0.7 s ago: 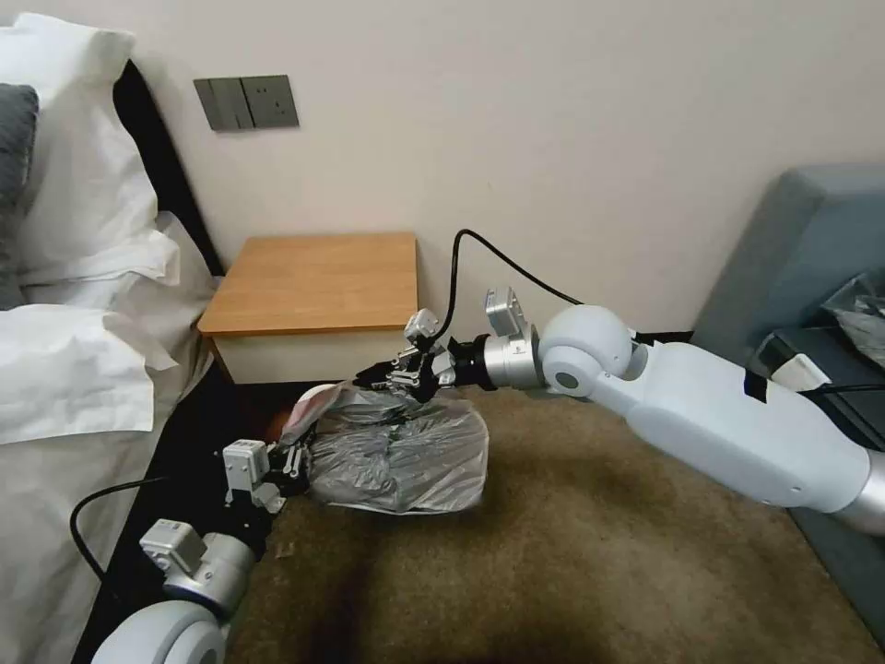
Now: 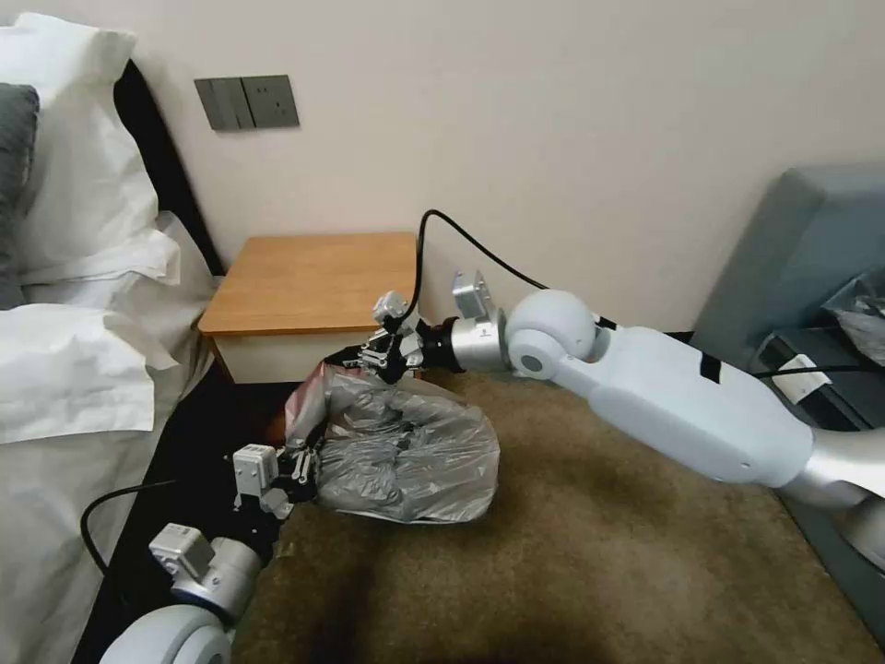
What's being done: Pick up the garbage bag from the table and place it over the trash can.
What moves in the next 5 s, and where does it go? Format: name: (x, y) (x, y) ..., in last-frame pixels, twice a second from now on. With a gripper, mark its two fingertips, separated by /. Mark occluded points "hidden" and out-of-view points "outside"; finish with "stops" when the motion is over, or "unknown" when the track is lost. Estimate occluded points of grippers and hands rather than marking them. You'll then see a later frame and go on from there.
gray plastic garbage bag: (393, 444) (385, 439) (377, 435) (369, 430) (373, 427) (377, 424) (381, 423) (384, 422) (383, 422) (376, 422) (380, 436)
light green trash can: (405, 458) (399, 452) (392, 446) (386, 440) (387, 437) (389, 434) (392, 431) (394, 429) (393, 429) (387, 429) (391, 445)
robot's left gripper: (321, 417)/(326, 418) (329, 419)/(333, 420) (313, 420)/(317, 420) (300, 421)/(304, 420) (298, 418)/(302, 417) (310, 415)/(314, 414) (318, 413)/(322, 412) (318, 411)/(322, 410) (317, 412)/(321, 410) (310, 422)/(314, 421) (312, 439)/(316, 438)
robot's right gripper: (327, 361)/(327, 362) (335, 363)/(335, 364) (352, 299)/(339, 312) (358, 394)/(346, 424) (353, 420)/(353, 420) (357, 430)/(357, 430) (362, 426)/(362, 426) (372, 424)/(372, 425) (373, 423)/(373, 423) (359, 400)/(359, 401) (378, 350)/(377, 350)

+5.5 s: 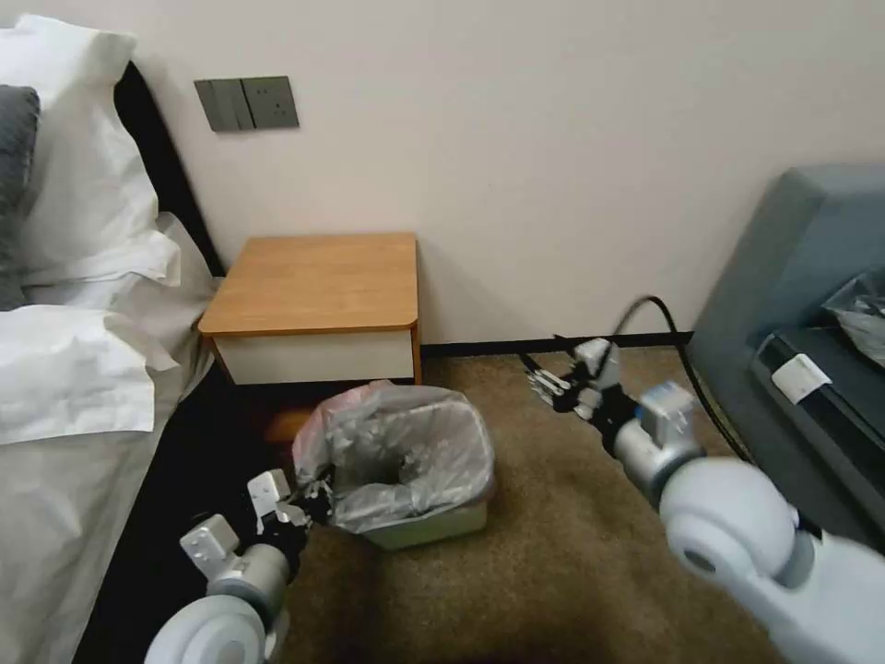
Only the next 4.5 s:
gray plastic garbage bag: (394, 458) (418, 492) (427, 505) stops
light green trash can: (404, 470) (423, 506) (433, 520) stops
robot's left gripper: (327, 467)/(331, 465) (349, 496)/(353, 495) (358, 509)/(361, 508) (357, 516)/(365, 513) (337, 523)/(375, 509) (307, 511)/(365, 500) (329, 514)/(385, 506) (260, 464)/(327, 459) (229, 472)/(305, 465) (226, 490)/(304, 488)
robot's right gripper: (553, 338)/(519, 353) (596, 381)/(529, 396) (603, 379)/(535, 393) (605, 378)/(537, 391) (603, 380)/(536, 392) (598, 385)/(531, 396) (594, 387)/(528, 398) (635, 412)/(569, 423) (676, 465)/(602, 464) (685, 465)/(611, 463)

